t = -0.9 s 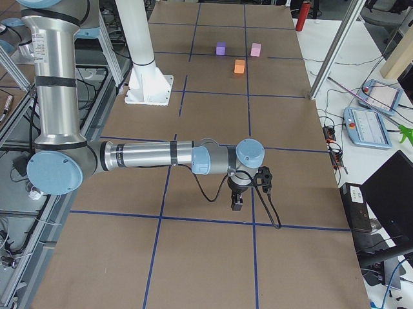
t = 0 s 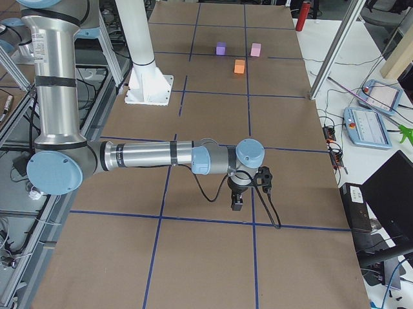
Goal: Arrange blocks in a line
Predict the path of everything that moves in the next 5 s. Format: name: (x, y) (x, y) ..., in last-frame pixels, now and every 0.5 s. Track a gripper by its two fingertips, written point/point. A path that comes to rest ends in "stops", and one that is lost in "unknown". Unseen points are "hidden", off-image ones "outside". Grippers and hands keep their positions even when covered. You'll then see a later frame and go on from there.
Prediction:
orange block: (239, 66) (239, 66) (239, 66) (239, 66) (239, 66) (240, 62) (240, 56) (240, 51) stops
right gripper: outside outside outside (244, 59)/(244, 55) (242, 65)/(242, 61) (240, 63)/(240, 59) (239, 58)/(239, 54) (239, 54)/(239, 50) (239, 50)/(239, 46) (243, 44)/(243, 40) (244, 25)/(244, 21)

